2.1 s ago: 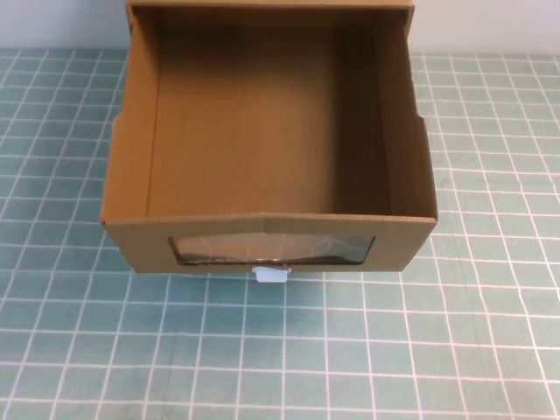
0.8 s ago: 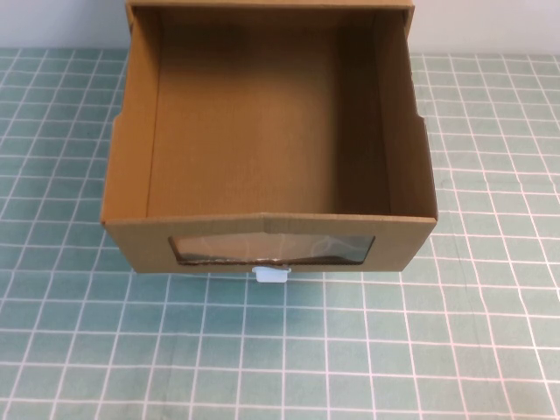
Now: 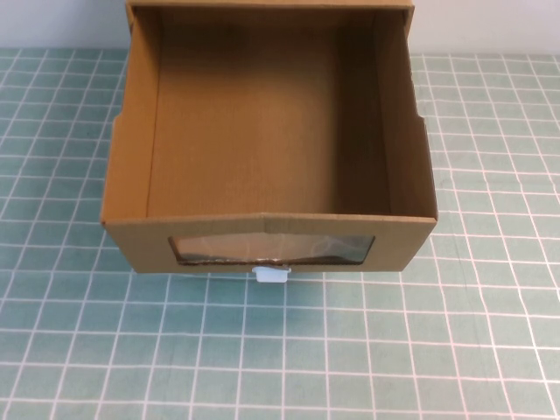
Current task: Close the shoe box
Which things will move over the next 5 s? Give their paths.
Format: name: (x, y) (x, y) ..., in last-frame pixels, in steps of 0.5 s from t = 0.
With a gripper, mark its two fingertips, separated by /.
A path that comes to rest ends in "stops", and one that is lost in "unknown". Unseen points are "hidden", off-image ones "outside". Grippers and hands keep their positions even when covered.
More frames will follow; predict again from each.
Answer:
brown cardboard shoe box drawer: (269, 140) (269, 140) (269, 140) (269, 140) (269, 140) (269, 140) (269, 140) (269, 140) (272, 118) (270, 91) (267, 82)
left gripper: outside outside outside outside outside outside (267, 2)/(263, 0) outside outside (249, 3)/(245, 0) outside
right gripper: outside outside outside outside outside (418, 192)/(419, 207) (310, 356)/(312, 368) (258, 296)/(258, 306) (247, 197)/(247, 205) (233, 180)/(234, 187) (221, 205)/(221, 214)

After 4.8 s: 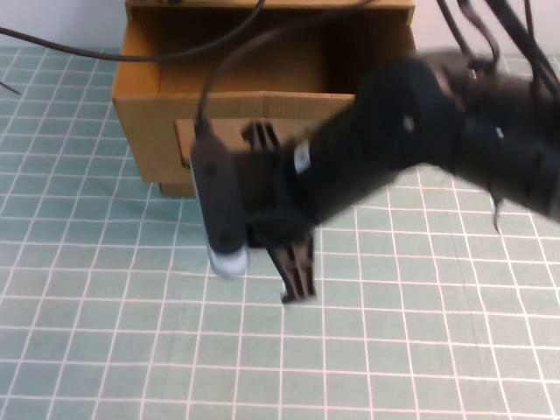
brown cardboard shoe box drawer: (267, 84) (267, 79) (267, 72) (268, 63) (269, 56) (270, 54) (270, 55) (269, 50) stops
right gripper: (231, 219)/(232, 228) (205, 186)/(206, 193) (217, 147)/(218, 154) (255, 104)/(256, 111) (284, 71)/(286, 78) (264, 75)/(266, 83) (252, 80)/(254, 87) outside outside outside outside

